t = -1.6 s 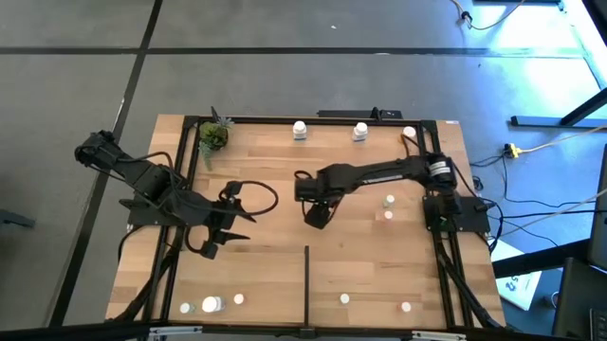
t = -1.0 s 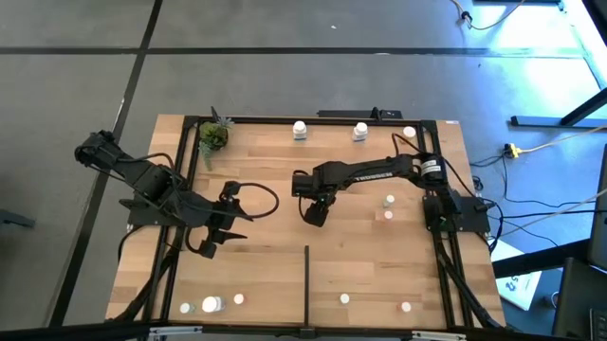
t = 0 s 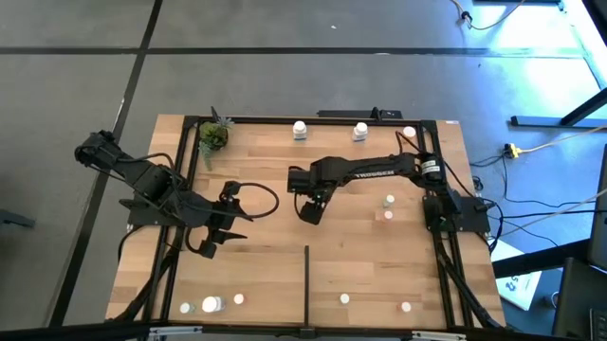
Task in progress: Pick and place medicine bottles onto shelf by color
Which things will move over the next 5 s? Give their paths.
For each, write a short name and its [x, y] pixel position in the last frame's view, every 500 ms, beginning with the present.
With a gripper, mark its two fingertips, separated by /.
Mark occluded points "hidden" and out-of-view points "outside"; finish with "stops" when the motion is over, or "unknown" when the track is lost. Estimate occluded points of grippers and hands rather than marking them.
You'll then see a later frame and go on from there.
robot's left gripper: [253, 222]/[247, 237] [253, 222]/[247, 237] [254, 215]/[250, 230] [267, 199]/[265, 213] [298, 201]/[296, 214] [311, 197]/[310, 209] [315, 199]/[313, 211] [315, 200]/[313, 212] [315, 197]/[313, 209] [315, 195]/[314, 207] [317, 190]/[316, 209]
robot's right gripper: [313, 209]/[320, 195] [315, 204]/[322, 189] [318, 204]/[324, 186] [333, 219]/[340, 199] [338, 219]/[344, 197] [349, 216]/[352, 194] [358, 197]/[363, 177] [364, 199]/[369, 180] [358, 203]/[363, 184] [351, 204]/[357, 185] [349, 205]/[355, 186]

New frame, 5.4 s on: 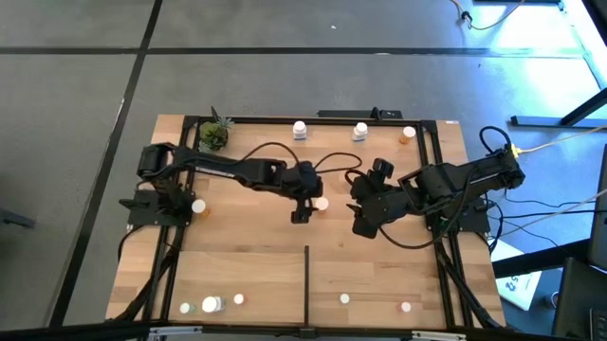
robot's left gripper: [319, 188]/[318, 209] [323, 190]/[321, 211] [323, 192]/[322, 211] [323, 192]/[322, 212] [322, 195]/[323, 214] [324, 197]/[324, 212] [323, 199]/[323, 210] [314, 198]/[315, 209] [303, 193]/[304, 205] [287, 195]/[289, 207] [272, 203]/[275, 215]

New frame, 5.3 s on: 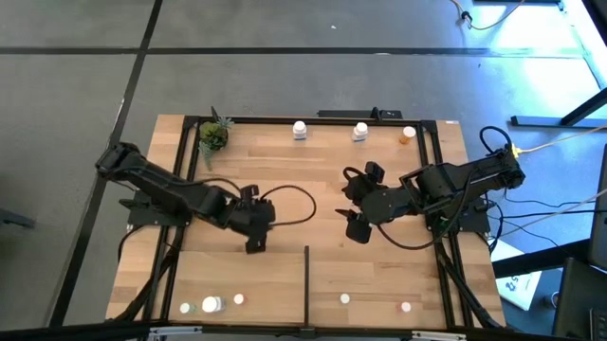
orange pill bottle with white cap: hidden [265, 247] [264, 264] [267, 283] [271, 290] [271, 291] [271, 292] hidden hidden hidden hidden
robot's left gripper: [270, 215]/[272, 228] [268, 241]/[268, 255] [268, 258]/[266, 273] [272, 278]/[268, 293] [276, 285]/[272, 300] [276, 288]/[271, 302] [276, 286]/[271, 301] [278, 282]/[274, 296] [278, 286]/[274, 300] stops
robot's right gripper: [336, 211]/[342, 191] [336, 211]/[342, 191] [338, 225]/[339, 205] [341, 259]/[334, 237] [351, 275]/[340, 253] stops

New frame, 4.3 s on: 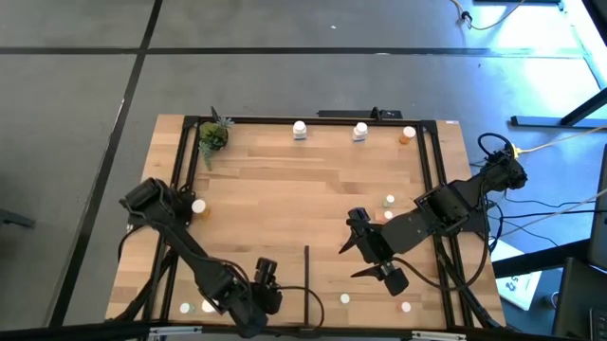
robot's left gripper: [278, 289]/[274, 303] [278, 290]/[274, 304] [278, 291]/[275, 306] [279, 288]/[275, 307] [282, 284]/[277, 307] [280, 267]/[277, 291] [276, 218]/[279, 242] [266, 183]/[271, 205] [259, 182]/[262, 203] [265, 166]/[268, 185] [237, 162]/[243, 180]

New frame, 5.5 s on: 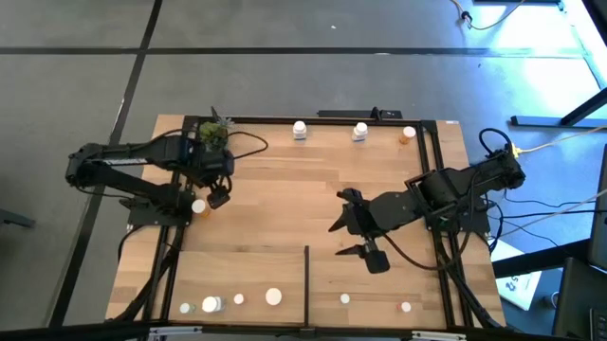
robot's left gripper: [215, 178]/[224, 194] [201, 188]/[211, 203] [197, 193]/[207, 208] [197, 193]/[207, 208] [197, 195]/[207, 211] [196, 197]/[205, 214] [194, 198]/[203, 214] [195, 199]/[203, 214] [196, 201]/[203, 213] [205, 200]/[212, 212] [220, 204]/[226, 217]

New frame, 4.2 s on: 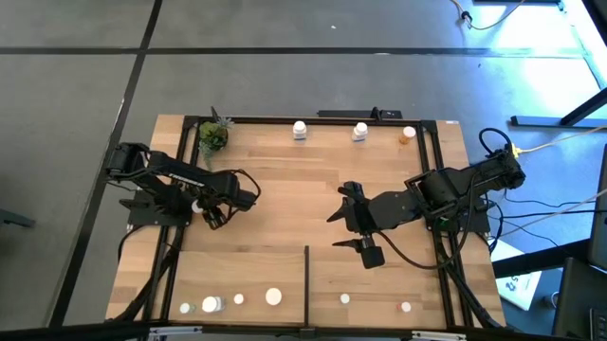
robot's left gripper: [197, 201]/[203, 213] [212, 200]/[219, 213] [226, 207]/[230, 222] [234, 213]/[236, 229] [250, 205]/[249, 220] [271, 197]/[269, 211] [274, 199]/[271, 213] stops
robot's right gripper: [333, 245]/[328, 222] [334, 248]/[329, 226] [339, 256]/[331, 234] [341, 256]/[334, 234] [341, 255]/[334, 234] [341, 255]/[334, 234] [341, 255]/[334, 233] [332, 228]/[331, 206] stops

